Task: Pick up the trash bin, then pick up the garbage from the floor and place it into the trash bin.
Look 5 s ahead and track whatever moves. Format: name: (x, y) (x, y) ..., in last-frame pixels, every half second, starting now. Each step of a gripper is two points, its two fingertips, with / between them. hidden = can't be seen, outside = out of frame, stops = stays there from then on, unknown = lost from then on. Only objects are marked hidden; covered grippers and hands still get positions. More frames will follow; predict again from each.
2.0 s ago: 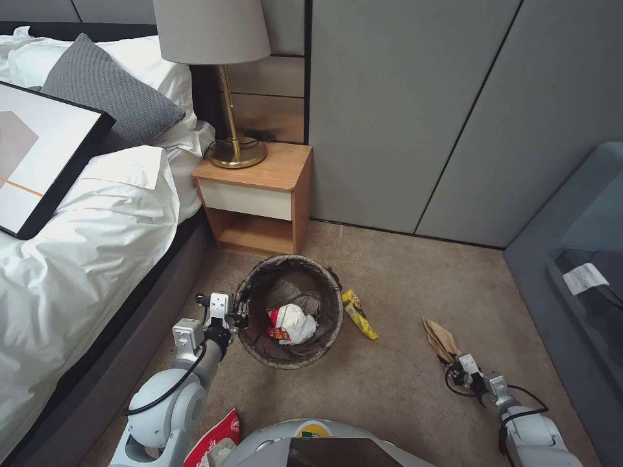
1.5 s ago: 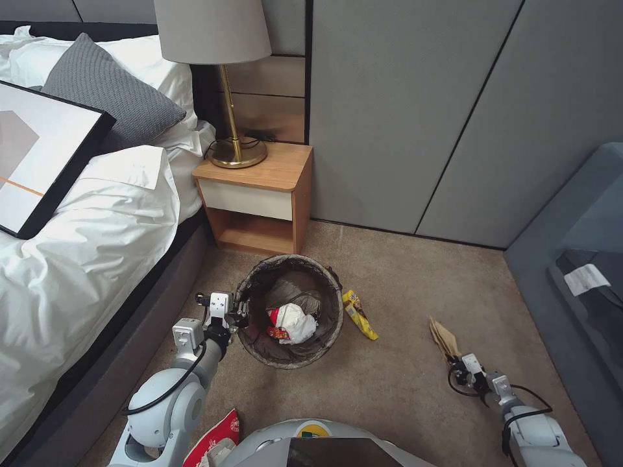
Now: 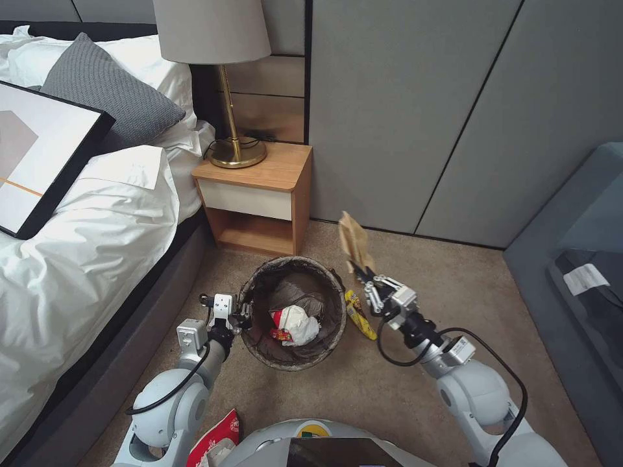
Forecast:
brown paper bag: (356, 245) (328, 262) (300, 279) (292, 291) (288, 306) (284, 316) (281, 315) (279, 312) (277, 311) stops
robot's right gripper: (392, 274)/(391, 274) (322, 267)/(322, 267) (294, 293)/(293, 293) (295, 302)/(288, 310) (303, 296)/(280, 323) (309, 294)/(280, 329) (363, 255)/(324, 275) (408, 263)/(363, 273) (420, 272)/(374, 278) (402, 261)/(364, 269) (377, 282)/(347, 287)

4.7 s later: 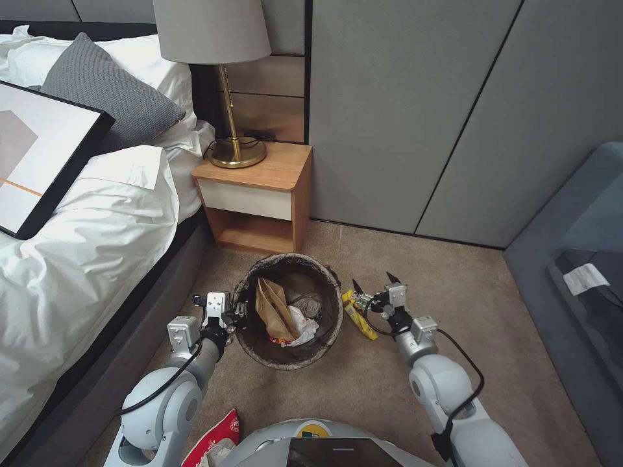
yellow snack wrapper: (359, 315) (359, 315) (359, 315) (359, 315) (359, 313) (359, 312) (359, 309) (362, 309) (368, 298) (346, 284) (318, 270)
robot's right gripper: (389, 270)/(356, 277) (373, 288)/(345, 292) (371, 289)/(344, 294) (367, 289)/(342, 293) (371, 303)/(345, 307) (370, 309)/(345, 313) (362, 311)/(350, 313) (357, 312)/(357, 312) (362, 304)/(362, 304) (373, 264)/(373, 264) (334, 232)/(334, 232)

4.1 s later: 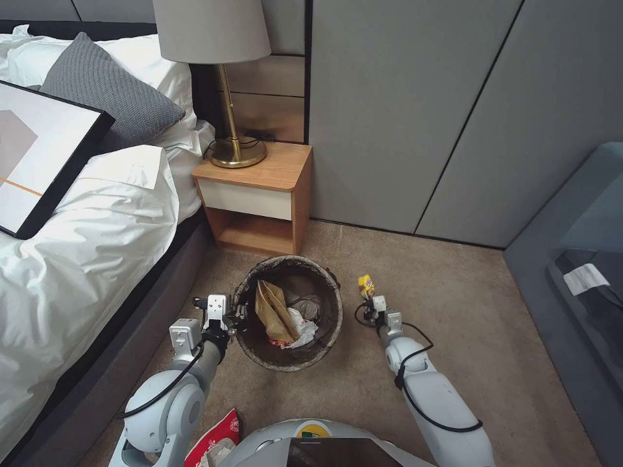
yellow snack wrapper: (369, 295) (340, 281) (312, 268) (289, 259) (290, 271) (294, 290) (291, 317) stops
robot's right gripper: (365, 298)/(364, 298) (371, 257)/(371, 257) (320, 236)/(319, 236) (281, 267)/(281, 267) (282, 282)/(282, 282) (288, 282)/(276, 291) (299, 275)/(269, 300) (358, 231)/(316, 249) (446, 251)/(395, 254) (447, 269)/(398, 270) (444, 263)/(397, 264)

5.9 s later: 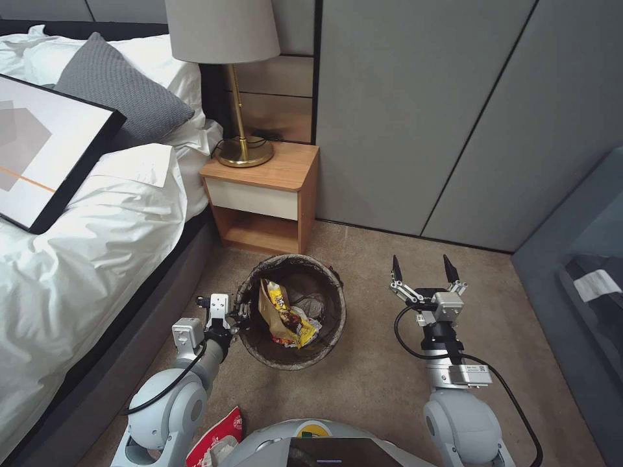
clear plastic bottle with green label: hidden hidden hidden hidden (396, 324) (424, 337) stops
robot's right gripper: (444, 258)/(396, 258) (441, 256)/(394, 257) (440, 254)/(393, 255) (439, 250)/(392, 252) (438, 248)/(391, 250) (438, 247)/(391, 249) (438, 247)/(391, 249) (438, 247)/(391, 249) (441, 246)/(394, 248) (470, 281)/(424, 270) (457, 305)/(417, 292)

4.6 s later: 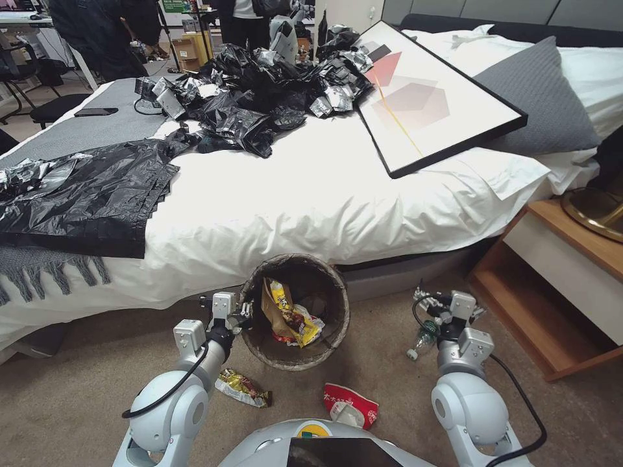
clear plastic bottle with green label: (425, 339) (425, 339) (425, 339) (425, 339) (425, 339) (425, 339) (426, 339) (431, 336) (432, 333) (441, 312) (410, 260)
robot's right gripper: (467, 292)/(424, 279) (456, 307)/(416, 293) (426, 334)/(394, 321) (434, 329)/(403, 317) (445, 332)/(413, 320) (447, 333)/(416, 321) (449, 338)/(417, 326) (442, 340)/(420, 331) (436, 336)/(426, 333) (445, 318)/(434, 315) (430, 258)/(416, 258)

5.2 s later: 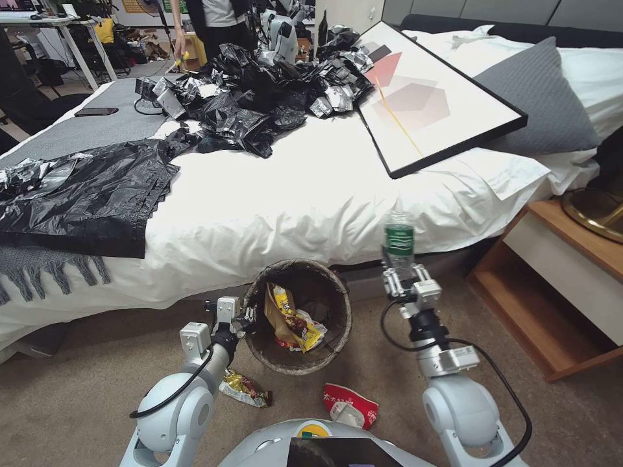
yellow snack wrapper: (298, 319) (300, 320) (302, 320) (303, 318) (309, 312) (309, 313) (307, 312) stops
clear plastic bottle with green label: (400, 242) (323, 261) (305, 279) (306, 287) (319, 315) (320, 317) (319, 315) stops
robot's right gripper: (419, 250)/(405, 251) (371, 247)/(356, 252) (305, 271)/(293, 279) (310, 278)/(287, 294) (319, 276)/(283, 301) (345, 252)/(304, 271) (439, 248)/(389, 251) (444, 268)/(397, 267) stops

